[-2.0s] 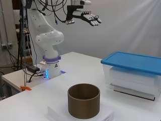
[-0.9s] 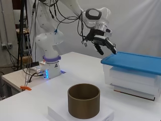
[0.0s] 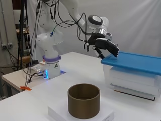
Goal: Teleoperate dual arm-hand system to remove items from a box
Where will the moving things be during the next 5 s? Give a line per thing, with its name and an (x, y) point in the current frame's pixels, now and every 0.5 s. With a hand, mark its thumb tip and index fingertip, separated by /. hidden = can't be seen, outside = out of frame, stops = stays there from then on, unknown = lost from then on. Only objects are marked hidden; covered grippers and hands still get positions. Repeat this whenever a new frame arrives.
blue plastic lid: (138, 63) (139, 60) (141, 57) (143, 59) (145, 64) (147, 67) (148, 67) (151, 68) (152, 67) stops
five-fingered robot hand: (104, 59)/(118, 54) (106, 53)/(118, 49) (108, 47)/(118, 44) (111, 38)/(120, 35) (117, 28)/(122, 23) (114, 32)/(119, 28) (109, 52)/(115, 49) (118, 58)/(125, 56) (123, 55)/(130, 53) (119, 53)/(126, 53) (117, 57)/(124, 56)

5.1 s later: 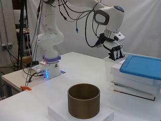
blue plastic lid: (152, 67) (159, 67) hidden hidden hidden hidden hidden hidden hidden hidden hidden
red snack packet: hidden (136, 65) (136, 65) (136, 65) (134, 65) (126, 63) (128, 63) (130, 63) (132, 61) (126, 44) (105, 39)
five-fingered robot hand: (117, 58)/(124, 56) (129, 62)/(138, 61) (133, 55)/(144, 55) (134, 44)/(147, 48) (129, 63)/(141, 67) (127, 62)/(136, 63) (126, 62)/(137, 64) (126, 61)/(137, 64) (128, 59)/(138, 61) (123, 42)/(131, 43) (103, 37)/(109, 37)

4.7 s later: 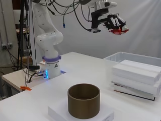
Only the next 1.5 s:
red snack packet: (119, 31) (92, 47) (70, 63) (69, 77)
five-fingered robot hand: (116, 29)/(124, 29) (90, 44)/(96, 45) (69, 61)/(74, 61) (68, 75)/(71, 79)

